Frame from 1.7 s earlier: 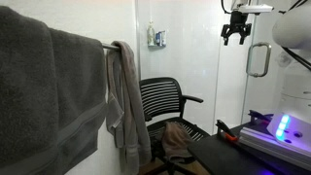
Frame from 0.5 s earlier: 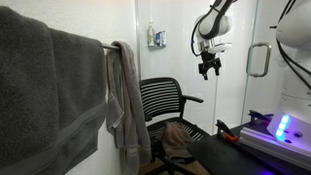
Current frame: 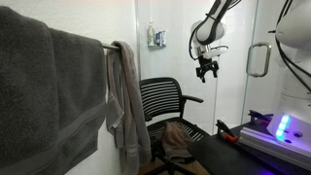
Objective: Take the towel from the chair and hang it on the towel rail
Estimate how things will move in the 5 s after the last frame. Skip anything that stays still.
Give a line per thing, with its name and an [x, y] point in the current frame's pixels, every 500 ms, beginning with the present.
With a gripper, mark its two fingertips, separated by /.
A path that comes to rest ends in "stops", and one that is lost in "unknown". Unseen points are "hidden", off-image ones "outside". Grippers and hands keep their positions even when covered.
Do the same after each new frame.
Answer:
gripper: [215, 77]/[204, 82] [215, 93]/[207, 98] [204, 99]/[199, 106] [200, 99]/[195, 105] [196, 114]/[194, 120] [192, 119]/[193, 124] [191, 122]/[190, 127] [180, 125]/[176, 130] [175, 126]/[169, 130] [173, 128]/[165, 131] [172, 129]/[166, 132]

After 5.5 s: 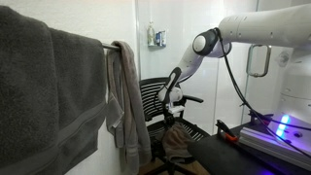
brown-gray hand towel: [176, 141] [176, 139] [176, 136] [170, 126] [164, 115] [158, 103] [149, 72] [141, 48] [130, 35] [108, 20] [86, 8]
gripper: [172, 131]/[171, 132] [172, 129]/[171, 129] [172, 114]/[172, 114] [166, 99]/[166, 99] [160, 87]/[160, 87] [156, 76]/[155, 76] [140, 37]/[139, 37] [140, 14]/[139, 14] outside outside outside

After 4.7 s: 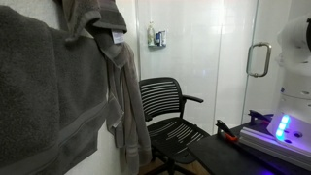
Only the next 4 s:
brown-gray hand towel: [97, 16] [80, 3] [117, 2] [118, 25] [120, 48] [121, 70] [124, 74] [124, 73] [122, 74]
gripper: outside outside outside outside [113, 5]/[113, 5] [138, 58]/[134, 57] [139, 57]/[133, 56] [139, 51]/[130, 50] [135, 51]/[125, 47]

